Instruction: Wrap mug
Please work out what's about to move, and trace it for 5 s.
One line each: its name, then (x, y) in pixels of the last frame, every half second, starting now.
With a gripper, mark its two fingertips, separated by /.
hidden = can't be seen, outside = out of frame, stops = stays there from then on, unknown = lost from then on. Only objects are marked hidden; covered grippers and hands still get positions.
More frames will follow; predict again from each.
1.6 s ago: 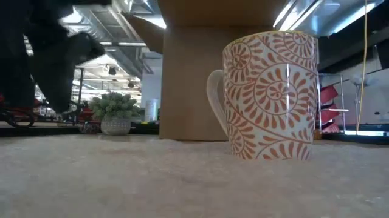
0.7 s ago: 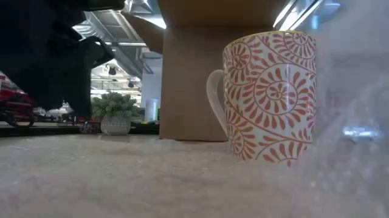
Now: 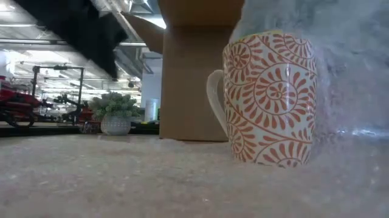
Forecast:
orange and white patterned mug: (267, 97) (270, 96) (274, 96) (276, 95) (277, 95) (282, 96) (281, 96) (281, 96) (280, 96) stops
left gripper: (109, 71)/(116, 81) (177, 64)/(178, 75) (245, 57)/(240, 70) (259, 57)/(253, 70) (251, 36)/(246, 54) (248, 19)/(243, 40) (263, 56)/(257, 68) (263, 57)/(257, 70) (263, 57)/(257, 71) (263, 57)/(257, 71) (260, 58)/(254, 72)

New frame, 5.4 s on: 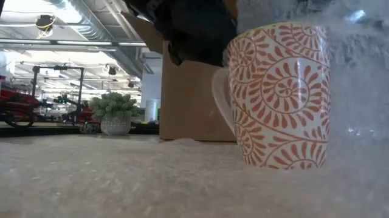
orange and white patterned mug: (276, 96) (273, 96) (286, 95) (291, 94) (292, 94) (292, 94) (292, 94) (298, 91) stops
left gripper: (258, 58)/(252, 72) (253, 44)/(247, 58) (268, 48)/(261, 62) (273, 47)/(267, 61) stops
right gripper: (286, 21)/(313, 18) (283, 27)/(313, 24) (288, 22)/(317, 19) (295, 18)/(322, 15) outside outside (277, 21)/(307, 21) (298, 15)/(325, 12) outside outside (298, 12)/(325, 9)

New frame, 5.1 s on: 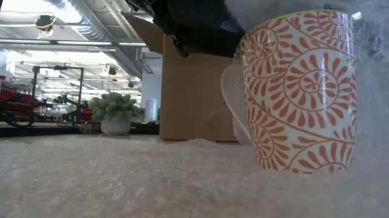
orange and white patterned mug: (296, 91) (301, 91) (301, 90) (299, 92) (300, 99) (314, 119) (319, 118) (309, 102) (286, 87) (260, 80) (278, 79)
clear bubble wrap sheet: (254, 137) (254, 136) (254, 136) (255, 136) (253, 137) (241, 141) (236, 136) (238, 128) (244, 129) (251, 138) (257, 142)
left gripper: (275, 47)/(269, 61) (278, 47)/(272, 61) (278, 47)/(271, 61) (276, 50)/(270, 64) (267, 60)/(261, 72) (239, 80)/(232, 87) (251, 59)/(244, 71) (253, 30)/(244, 44) (249, 21)/(241, 35) (249, 31)/(242, 45) (264, 19)/(255, 34)
right gripper: (298, 12)/(325, 9) (280, 15)/(307, 12) outside outside (296, 42)/(306, 38) (278, 48)/(288, 45) outside outside outside outside outside

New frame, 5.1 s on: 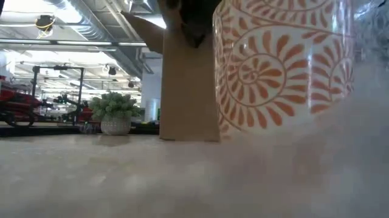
orange and white patterned mug: (283, 79) (283, 79) (278, 78) (273, 78) (271, 78) (270, 78) (269, 78) (270, 78) (270, 78) (270, 78) (255, 78)
clear bubble wrap sheet: (258, 142) (258, 142) (245, 138) (231, 134) (224, 129) (219, 124) (214, 120) (210, 117) (207, 114) (201, 109) (199, 109)
left gripper: (267, 15)/(258, 30) outside outside (252, 51)/(243, 70) (250, 54)/(241, 73) (248, 58)/(239, 76) (246, 61)/(237, 79) (246, 61)/(237, 79) (246, 61)/(237, 79) (246, 61)/(237, 79) (235, 55)/(226, 73)

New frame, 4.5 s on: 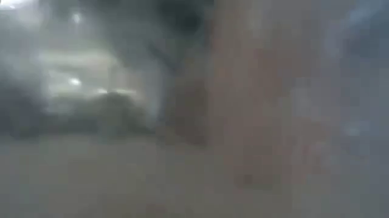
orange and white patterned mug: (270, 78) (255, 78) (243, 78) (238, 78) (244, 82) (253, 94) (263, 107) (283, 111) (307, 114) (309, 114) (304, 113)
clear bubble wrap sheet: (201, 109) (199, 109) (198, 109) (198, 109) (201, 109) (211, 111) (220, 112) (236, 116) (255, 120) stops
left gripper: (246, 61)/(237, 79) (235, 55)/(226, 73) (224, 50)/(215, 68) (219, 48)/(210, 67) (220, 44)/(211, 62) (222, 34)/(213, 52) (224, 23)/(215, 41) (230, 25)/(221, 50) (237, 30)/(228, 63) (241, 37)/(232, 68) (244, 45)/(233, 70)

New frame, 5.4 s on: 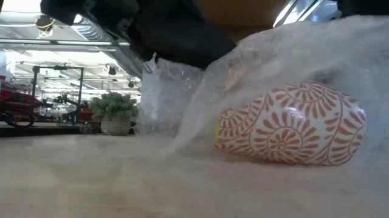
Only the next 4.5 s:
orange and white patterned mug: (292, 110) (258, 102) (259, 102) (263, 103) (270, 105) (277, 108) (284, 109) (284, 109) (289, 109) (292, 109)
clear bubble wrap sheet: (252, 120) (227, 119) (235, 119) (237, 118) (239, 114) (242, 109) (246, 114) (246, 114) (251, 114) (252, 112)
left gripper: (242, 53)/(231, 73) (274, 20)/(265, 40) (267, 28)/(259, 44) (265, 27)/(258, 48) (266, 32)/(257, 54) (267, 36)/(255, 59) (267, 45)/(255, 68) (266, 45)/(254, 69) (264, 48)/(253, 73) (263, 48)/(252, 74)
right gripper: (362, 76)/(343, 54) (332, 119)/(318, 82) (325, 69)/(302, 61) (297, 55)/(276, 50) (294, 53)/(275, 46) (292, 51)/(274, 42) (292, 55)/(275, 48) (270, 51)/(258, 44) (287, 55)/(271, 48) (303, 54)/(290, 48)

